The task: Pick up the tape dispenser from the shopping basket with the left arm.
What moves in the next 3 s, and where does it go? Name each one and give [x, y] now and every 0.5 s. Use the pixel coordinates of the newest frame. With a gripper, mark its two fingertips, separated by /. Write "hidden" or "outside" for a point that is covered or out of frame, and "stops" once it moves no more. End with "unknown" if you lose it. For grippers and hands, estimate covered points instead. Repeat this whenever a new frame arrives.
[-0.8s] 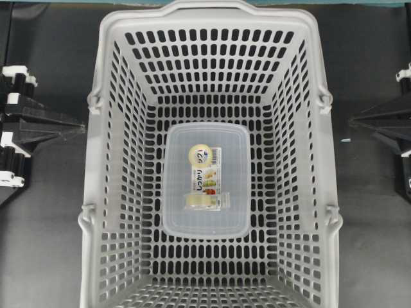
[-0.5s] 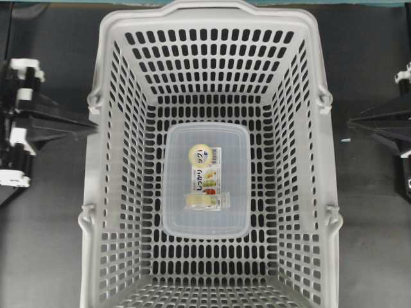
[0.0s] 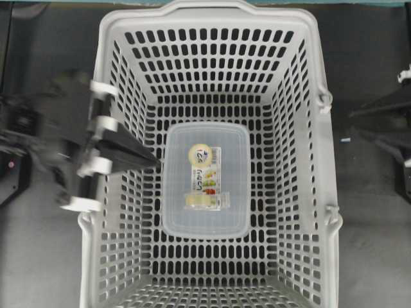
clear tape dispenser with yellowish tape: [207, 201] [207, 201] [208, 200] [209, 199] [210, 184] [211, 174] [211, 173]
left gripper: [159, 161]/[159, 165] [194, 159]/[192, 198] [199, 172]/[198, 201] [204, 184]/[203, 205] [205, 176]/[204, 194] [206, 166]/[204, 186] [206, 165]/[204, 186]
right gripper: [349, 114]/[351, 129] [356, 103]/[360, 139] stops

